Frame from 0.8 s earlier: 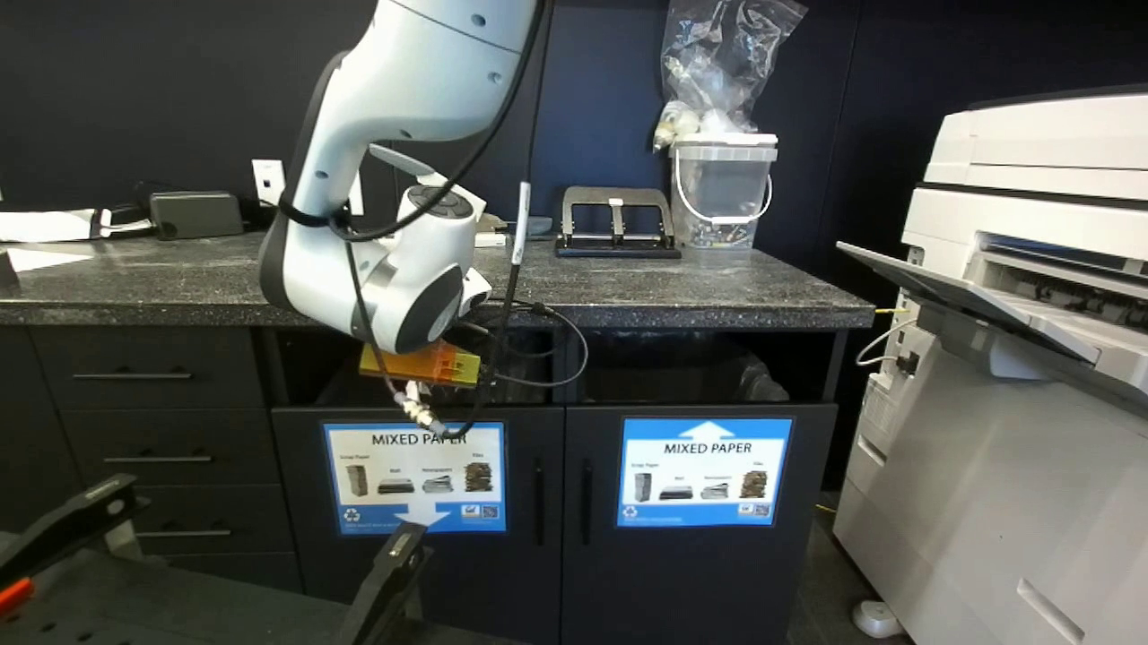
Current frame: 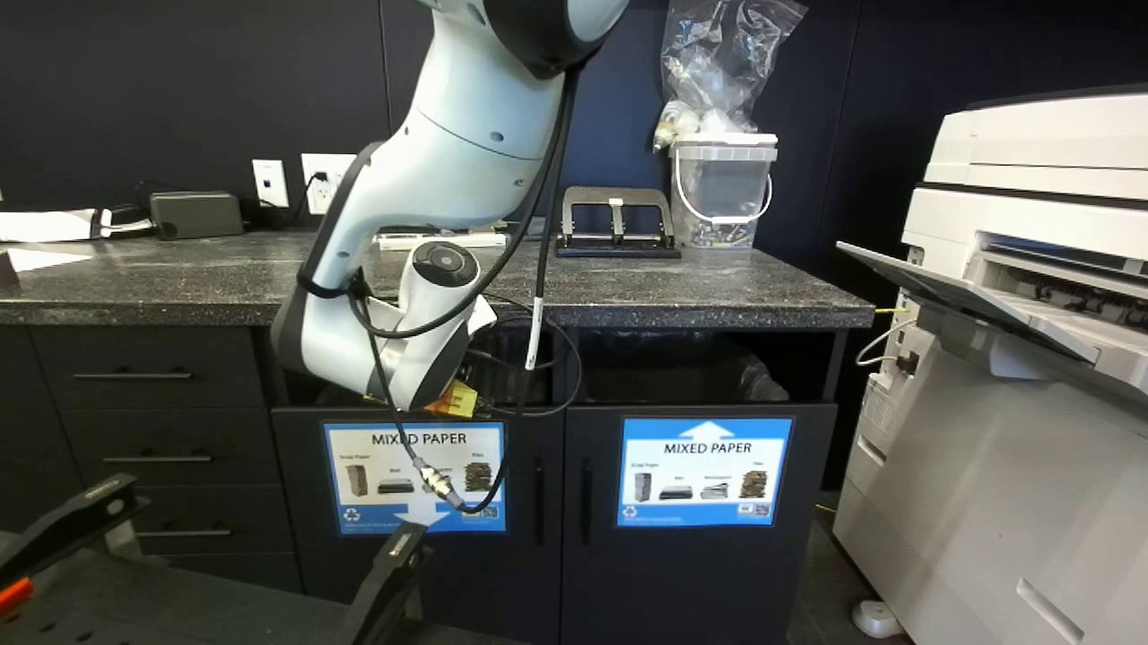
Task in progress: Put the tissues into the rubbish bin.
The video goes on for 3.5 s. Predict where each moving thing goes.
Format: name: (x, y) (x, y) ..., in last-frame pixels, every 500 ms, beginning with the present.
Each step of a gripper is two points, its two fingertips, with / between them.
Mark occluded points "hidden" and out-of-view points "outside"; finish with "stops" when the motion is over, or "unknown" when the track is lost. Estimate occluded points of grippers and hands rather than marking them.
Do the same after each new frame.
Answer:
gripper: (423, 386)/(415, 384) (439, 381)/(419, 375) (465, 384)/(419, 367) (473, 388)/(423, 377) (464, 383)/(411, 373) (427, 352)/(365, 345) (403, 269)/(334, 264) (340, 137)/(258, 140)

